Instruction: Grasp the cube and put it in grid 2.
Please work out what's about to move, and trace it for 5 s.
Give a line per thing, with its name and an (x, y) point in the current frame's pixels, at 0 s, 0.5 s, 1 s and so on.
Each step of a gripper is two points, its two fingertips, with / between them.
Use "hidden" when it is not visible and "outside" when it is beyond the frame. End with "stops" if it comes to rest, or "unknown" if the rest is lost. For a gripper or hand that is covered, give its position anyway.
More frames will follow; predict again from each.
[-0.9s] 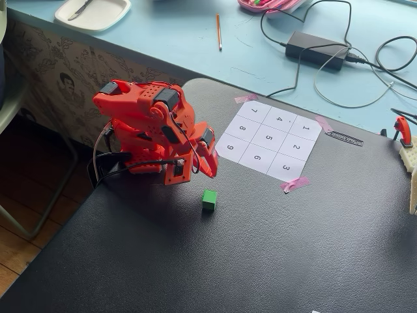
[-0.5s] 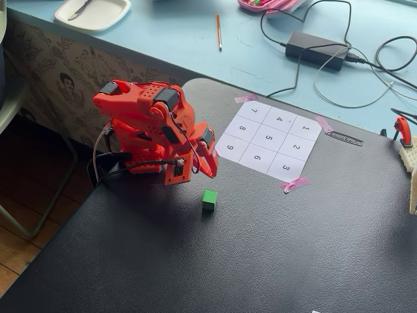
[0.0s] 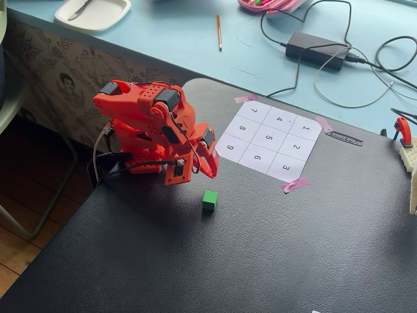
green cube: (209, 200) (209, 200) (209, 200) (209, 200) (209, 200) (209, 200) (209, 200) (208, 200) (210, 197) (230, 181) (259, 158)
red robot gripper: (212, 178)/(215, 176) (212, 178)/(215, 176) (211, 177)/(216, 175) (209, 175)/(222, 174) (203, 178)/(229, 183) (194, 190)/(218, 200) (194, 195)/(217, 205) (196, 197)/(216, 203) (201, 197)/(219, 199) (221, 182)/(239, 182) (255, 158)/(271, 154)

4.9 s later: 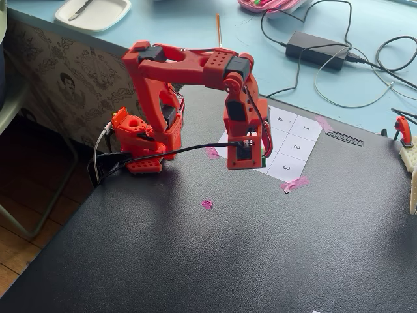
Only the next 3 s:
green cube: (259, 158) hidden hidden hidden (292, 135) (291, 143) (289, 150)
red robot gripper: (252, 160)/(268, 157) (267, 149)/(281, 143) (281, 137)/(295, 129) (285, 136)/(299, 128) (286, 139)/(300, 131) (285, 146)/(299, 138) (284, 153)/(298, 145)

